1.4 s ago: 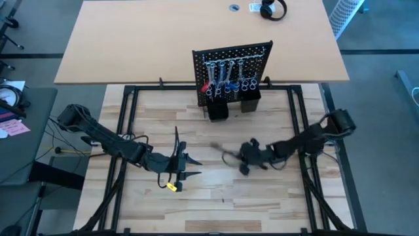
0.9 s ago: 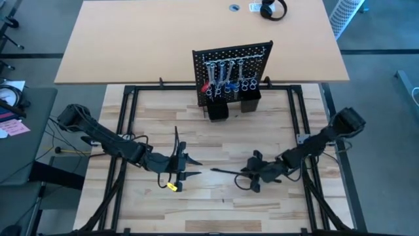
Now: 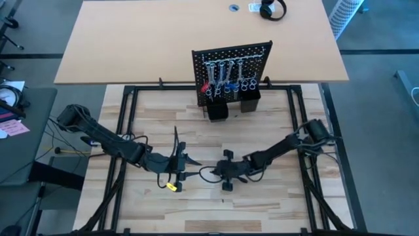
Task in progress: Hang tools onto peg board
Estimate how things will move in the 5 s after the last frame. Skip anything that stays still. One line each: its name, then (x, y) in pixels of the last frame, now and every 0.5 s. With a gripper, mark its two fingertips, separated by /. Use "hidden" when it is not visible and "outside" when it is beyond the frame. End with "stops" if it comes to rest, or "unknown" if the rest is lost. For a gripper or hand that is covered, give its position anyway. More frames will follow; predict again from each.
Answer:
thin dark tool: (213, 172) (231, 144) (242, 128) hidden hidden hidden hidden hidden hidden hidden hidden
robot's left gripper: (202, 165)/(201, 172) (202, 165)/(201, 172) (202, 165)/(202, 172) (202, 165)/(202, 172) (202, 165)/(202, 172) (202, 165)/(202, 172) (202, 165)/(202, 172) (202, 152)/(202, 159) (168, 128)/(168, 129) (162, 134)/(162, 134) (163, 138)/(163, 138)
robot's right gripper: (218, 174)/(218, 170) (227, 156)/(228, 155) (251, 106)/(251, 105) (257, 78)/(257, 78) (254, 77)/(256, 75) (250, 80)/(255, 76) (240, 123)/(241, 118) (263, 149)/(262, 144) (280, 134)/(279, 131) (271, 144)/(270, 142) (272, 154)/(271, 152)

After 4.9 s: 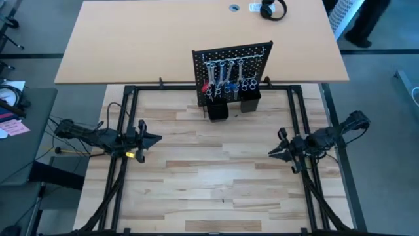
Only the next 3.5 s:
robot's right gripper: (269, 156)/(269, 153) (267, 144)/(267, 143) (263, 138)/(263, 137) stops

